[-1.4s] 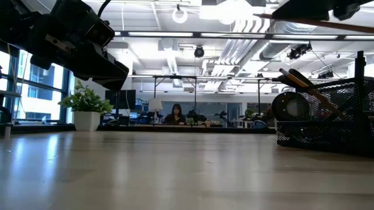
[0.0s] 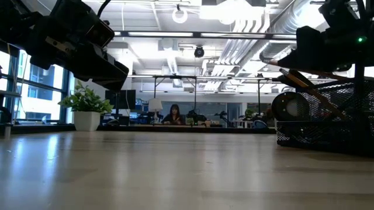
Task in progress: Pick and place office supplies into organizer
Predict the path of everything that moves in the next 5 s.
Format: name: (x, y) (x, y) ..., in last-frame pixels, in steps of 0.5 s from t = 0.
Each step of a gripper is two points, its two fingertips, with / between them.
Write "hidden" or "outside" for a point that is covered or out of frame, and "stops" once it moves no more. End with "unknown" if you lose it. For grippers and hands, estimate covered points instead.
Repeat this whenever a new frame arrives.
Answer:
orange wooden pencil: (312, 71) (310, 73) (316, 87) (320, 96) stops
robot's left gripper: (123, 77)/(123, 77) (124, 76)/(124, 76) (124, 77)/(124, 76) (124, 77)/(123, 77) (129, 68)/(129, 68) (129, 65)/(129, 65) (130, 55)/(130, 55) (111, 21)/(111, 21) (96, 47)/(96, 47) (92, 46)/(92, 46) (88, 42)/(88, 42)
robot's right gripper: (278, 63)/(279, 63) (276, 65)/(277, 65) (275, 64)/(278, 65) (275, 41)/(279, 43) (268, 37)/(272, 38) (230, 33)/(233, 35) (198, 24)/(199, 27) (263, 24)/(263, 28) (288, 38)/(286, 42) (291, 54)/(291, 54) (293, 56)/(293, 56)

